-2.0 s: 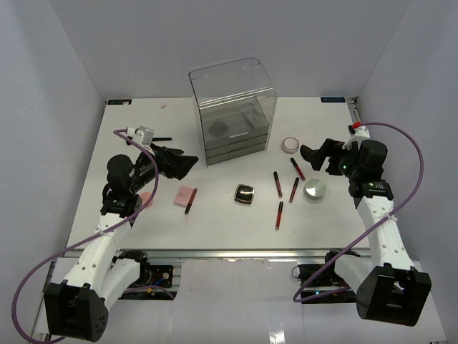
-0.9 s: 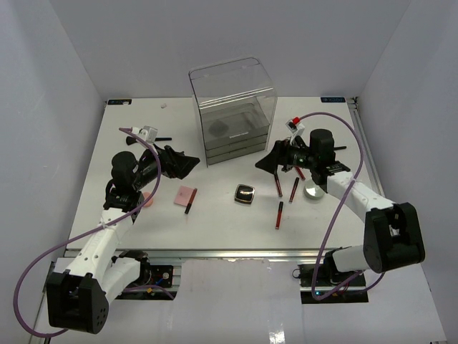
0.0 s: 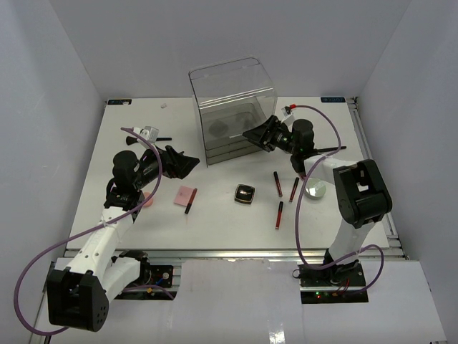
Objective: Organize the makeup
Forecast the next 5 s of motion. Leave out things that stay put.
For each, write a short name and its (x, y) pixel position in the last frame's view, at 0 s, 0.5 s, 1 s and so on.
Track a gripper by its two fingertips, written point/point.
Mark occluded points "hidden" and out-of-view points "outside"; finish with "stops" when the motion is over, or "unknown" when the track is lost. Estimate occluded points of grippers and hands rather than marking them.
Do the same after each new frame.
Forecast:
robot's left gripper: (184, 155)/(199, 159) (184, 155)/(199, 159) (184, 155)/(199, 159) (184, 155)/(199, 160) (184, 156)/(198, 160) (177, 155)/(194, 156) (164, 157)/(181, 157) (166, 146)/(182, 149) (163, 154)/(178, 157) (164, 152)/(179, 158) (169, 153)/(180, 159)
robot's right gripper: (243, 133)/(248, 139) (243, 130)/(246, 135) (242, 130)/(244, 133) (244, 130)/(244, 131) (251, 129)/(251, 129) (255, 124)/(255, 125) (255, 117)/(255, 117) (255, 111)/(255, 111) stops

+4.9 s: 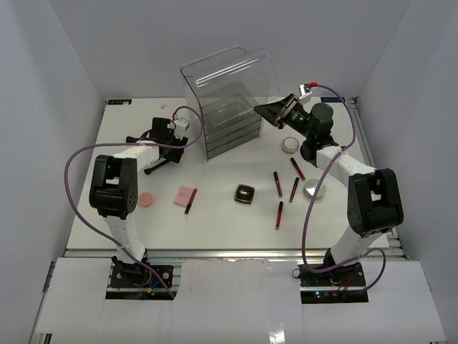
slim black makeup brush: (165, 162) (165, 163) (169, 170) (167, 173) (172, 165) (205, 174) (220, 160) (231, 142) (229, 136) (218, 140) (198, 159)
robot's left gripper: (169, 152)/(180, 158) (172, 156)/(180, 159) (173, 161)/(177, 162) (170, 166)/(172, 166) (169, 144)/(171, 144) (211, 163)/(212, 165) (233, 153)/(234, 155) (244, 136)/(245, 138) (243, 132)/(244, 134) (232, 135)/(233, 137) (206, 151)/(208, 153)
robot's right gripper: (255, 108)/(255, 108) (255, 108)/(255, 108) (255, 109)/(255, 109) (256, 111)/(256, 111) (256, 111)/(256, 111) (256, 111)/(256, 112) (255, 111)/(255, 111) (256, 110)/(256, 110) (256, 107)/(256, 107) (253, 115)/(255, 119) (241, 126)/(244, 130)

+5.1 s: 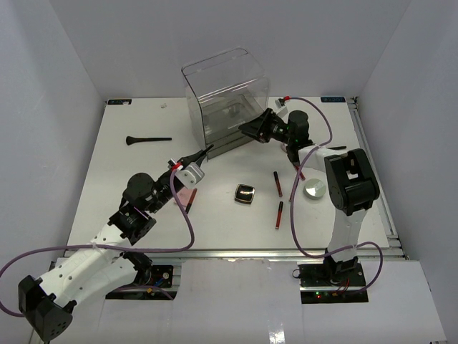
slim black makeup brush: (195, 161) (191, 164) (194, 164) (203, 165) (214, 162) (227, 151) (237, 138) (237, 130) (232, 124) (229, 120) (224, 118)
robot's left gripper: (204, 151)/(206, 153) (202, 153)/(203, 155) (204, 154)/(206, 156) (214, 159)/(215, 161) (228, 154)/(230, 156) (242, 143)/(243, 145) (252, 132)/(252, 134) (250, 126)/(251, 127) (244, 120)/(245, 121) (242, 115)/(243, 116) (236, 116)/(237, 120)
robot's right gripper: (240, 126)/(243, 131) (238, 123)/(240, 127) (238, 122)/(239, 123) (242, 122)/(242, 122) (249, 117)/(249, 117) (252, 109)/(252, 109) (252, 105)/(252, 105) stops

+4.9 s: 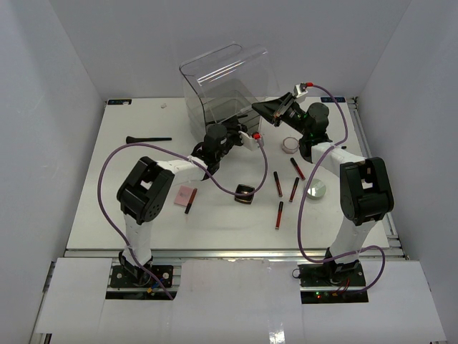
robot's left gripper: (237, 117)/(238, 119) (234, 110)/(238, 125) (235, 119)/(240, 135) (231, 114)/(242, 129) (230, 114)/(243, 130) (229, 112)/(243, 126) (229, 107)/(244, 122) (226, 106)/(241, 121) (225, 106)/(240, 121) stops
robot's right gripper: (253, 105)/(253, 105) (253, 104)/(253, 104) (254, 104)/(254, 104) (254, 102)/(254, 102) (255, 101)/(255, 101) (255, 101)/(255, 102) (262, 107)/(263, 112) (297, 111)/(309, 114) (309, 150)/(317, 135) (324, 158)/(324, 143) (322, 156)/(321, 145)

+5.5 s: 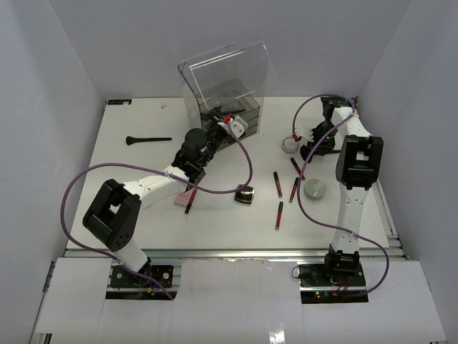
wide-headed black powder brush: (323, 152) (322, 152) (285, 150) (266, 135) (255, 121) (244, 118) (234, 108) (232, 110) (229, 114) stops
robot's left gripper: (222, 103)/(238, 118) (222, 104)/(238, 118) (222, 100)/(238, 115) (222, 100)/(238, 114) (219, 94)/(237, 108) (219, 93)/(237, 107) (219, 93)/(236, 107) (216, 87)/(234, 101) stops
robot's right gripper: (321, 155)/(321, 152) (320, 151)/(320, 149) (278, 147)/(278, 145) (262, 133)/(262, 130) (248, 119)/(249, 117) (237, 120)/(237, 119) (227, 109)/(227, 107) (223, 102)/(223, 99) (228, 117)/(227, 102) (245, 114)/(245, 107) (258, 84)/(259, 79)

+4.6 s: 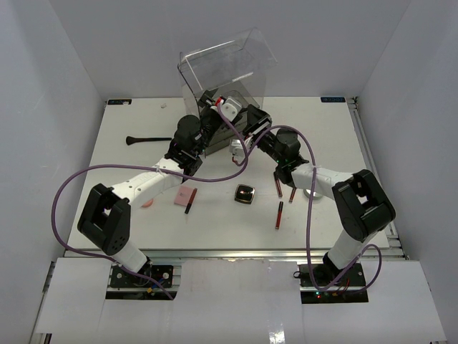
robot's left gripper: (218, 87)/(236, 101) (218, 88)/(236, 102) (218, 88)/(237, 102) (214, 91)/(235, 106) (193, 133)/(216, 141) (147, 160)/(156, 145) (142, 141)/(147, 125) (144, 146)/(148, 133) (146, 145)/(149, 136) (146, 145)/(149, 139) (147, 153)/(152, 147)
robot's right gripper: (248, 112)/(248, 106) (258, 83)/(259, 78) (258, 74)/(259, 68) (260, 71)/(261, 65) (260, 70)/(261, 64) (259, 71)/(261, 65) (259, 76)/(261, 70) stops

